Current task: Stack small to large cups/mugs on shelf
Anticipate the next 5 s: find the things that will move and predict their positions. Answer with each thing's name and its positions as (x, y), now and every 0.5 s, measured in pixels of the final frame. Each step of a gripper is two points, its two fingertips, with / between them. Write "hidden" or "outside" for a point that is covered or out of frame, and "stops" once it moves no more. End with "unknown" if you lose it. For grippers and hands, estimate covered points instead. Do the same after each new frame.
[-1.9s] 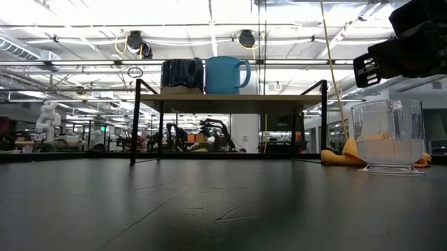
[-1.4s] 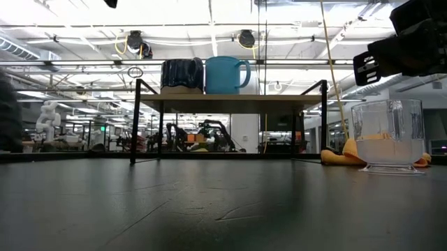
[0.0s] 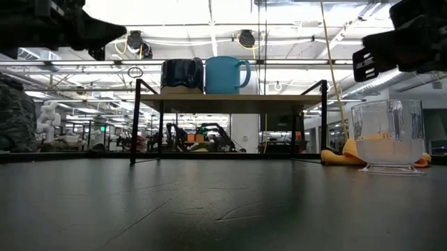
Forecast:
left gripper: (126, 30)/(103, 56) (122, 58)/(104, 75) (118, 75)/(103, 88) (116, 80)/(102, 91) (114, 82)/(102, 92) (111, 84)/(101, 93) stops
right gripper: (362, 40)/(355, 68) (345, 53)/(354, 76) (336, 60)/(353, 82) (316, 50)/(340, 72) (289, 38)/(307, 55) (272, 33)/(272, 42) (265, 37)/(263, 46) (257, 55)/(255, 64) (254, 58)/(253, 67) (250, 57)/(250, 66) (247, 59)/(248, 68)

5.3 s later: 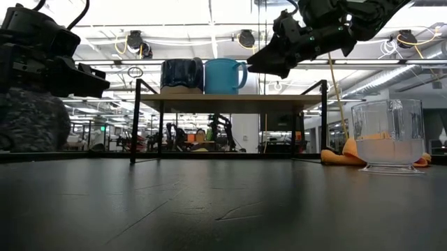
right gripper: (247, 61)/(248, 69) (241, 57)/(242, 67) (237, 54)/(238, 65) (237, 51)/(236, 62) (241, 52)/(241, 62) (256, 42)/(254, 52) (272, 33)/(273, 37) (287, 27)/(288, 29) (290, 32)/(301, 46) (294, 37)/(313, 63) (301, 46)/(321, 71)

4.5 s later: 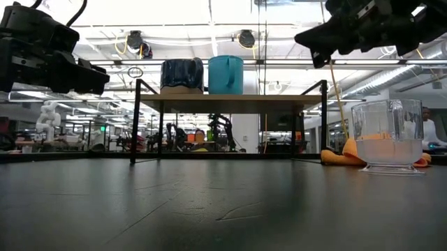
right gripper: (294, 38)/(314, 64) (302, 47)/(322, 72) (320, 56)/(336, 84) (324, 59)/(340, 86) (328, 62)/(341, 86) (333, 59)/(342, 82) (357, 34)/(343, 66) (355, 16)/(338, 49) (351, 22)/(338, 48) (351, 31)/(342, 50) (353, 41)/(343, 54)

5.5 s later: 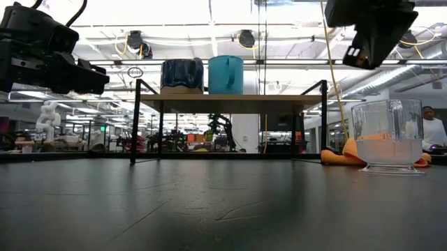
right gripper: (372, 68)/(352, 65) (367, 71)/(346, 67) (360, 86)/(341, 70) (360, 102)/(340, 78) (366, 115)/(342, 88) (367, 117)/(344, 90) (370, 118)/(348, 92) (375, 126)/(350, 98) (375, 126)/(349, 100) stops

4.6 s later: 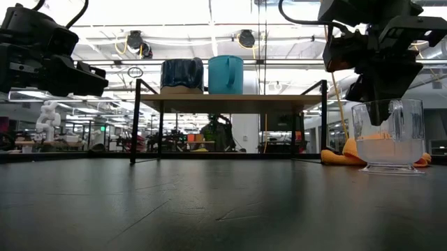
clear glass mug: (388, 136) (390, 135) (393, 135) (399, 127) (390, 108) (378, 77) (368, 51) (361, 48) (357, 47) (358, 55) (360, 62)
right gripper: (376, 125)/(349, 100) (374, 124)/(347, 99) (374, 121)/(346, 99) (373, 121)/(347, 99) (368, 102)/(349, 84) (362, 70)/(351, 58) (359, 45)/(353, 38) (365, 45)/(359, 37) (370, 46)/(364, 38) (374, 55)/(368, 46) (378, 63)/(372, 53)

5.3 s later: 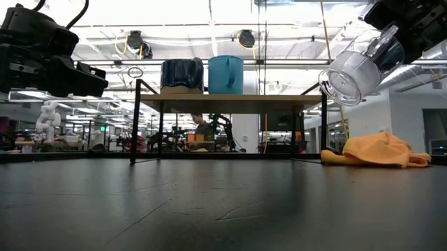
clear glass mug: (361, 66) (348, 50) (335, 33) (323, 17) (309, 24) (298, 28) (297, 26) (286, 34) (275, 21) (275, 32) (268, 52)
right gripper: (381, 68)/(374, 58) (363, 51)/(360, 46) (345, 34)/(346, 34) (327, 17)/(332, 22) (312, 24)/(318, 28) (300, 28)/(305, 31) (299, 26)/(304, 29) (290, 36)/(294, 39) (279, 24)/(284, 27) (280, 33)/(285, 36) (272, 50)/(277, 53)

